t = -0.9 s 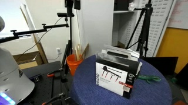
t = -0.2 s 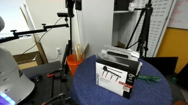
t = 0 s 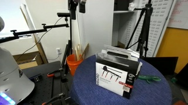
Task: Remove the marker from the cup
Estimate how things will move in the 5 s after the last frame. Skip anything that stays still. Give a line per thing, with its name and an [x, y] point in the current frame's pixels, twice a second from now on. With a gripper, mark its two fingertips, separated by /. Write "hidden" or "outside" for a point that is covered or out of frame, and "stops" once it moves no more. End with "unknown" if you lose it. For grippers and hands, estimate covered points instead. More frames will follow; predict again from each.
gripper: [83, 13]/[74, 19] [99, 23]/[87, 27] [108, 34]/[95, 34] [107, 40]/[95, 38] [106, 43]/[95, 41] [106, 46]/[95, 43] [107, 51]/[96, 48] [104, 53]/[97, 51] [101, 54]/[99, 54] [103, 58]/[97, 56] [102, 58]/[99, 58]

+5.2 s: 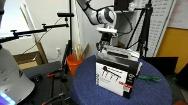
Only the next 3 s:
marker pen: hidden hidden [104, 49] [109, 46] [113, 44] hidden hidden
gripper: [103, 57]/[100, 57] [104, 52]/[102, 52] [103, 44]/[100, 43] [108, 36]/[104, 36] [113, 42]/[110, 41] [116, 50]/[110, 49] [121, 49]/[107, 47]

